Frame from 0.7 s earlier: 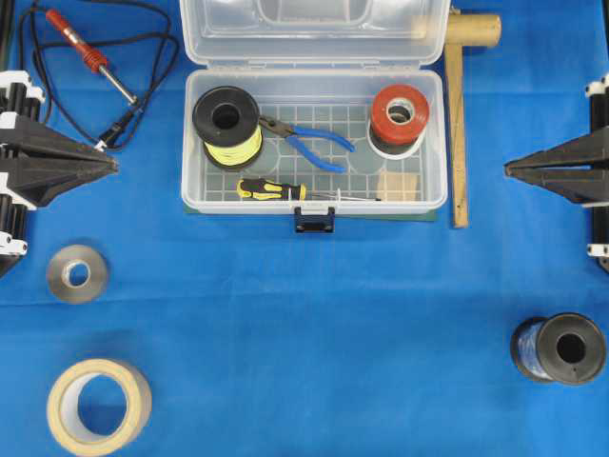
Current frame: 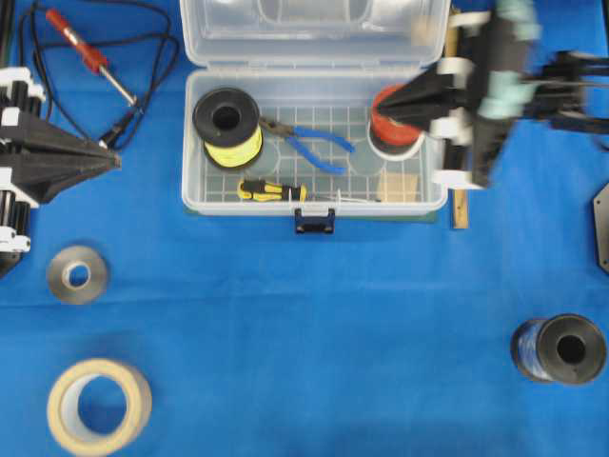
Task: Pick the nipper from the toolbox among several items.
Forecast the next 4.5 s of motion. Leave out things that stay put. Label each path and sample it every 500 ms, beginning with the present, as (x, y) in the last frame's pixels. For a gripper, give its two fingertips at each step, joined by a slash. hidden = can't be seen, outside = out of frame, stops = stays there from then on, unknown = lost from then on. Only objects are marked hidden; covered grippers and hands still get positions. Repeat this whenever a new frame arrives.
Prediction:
blue-handled nipper pliers: (306, 143) (306, 143) (306, 143) (306, 141) (307, 116) (306, 150) (303, 270) (304, 312) (309, 312) (309, 312)
robot's right gripper: (383, 117)/(385, 101) (317, 136)/(329, 90) (321, 145)/(332, 104) (319, 135)/(322, 123) (322, 108)/(326, 94) (336, 128)/(339, 111) (321, 291)/(320, 275) (323, 312)/(324, 298) (333, 326)/(336, 267) (402, 246)/(404, 173)

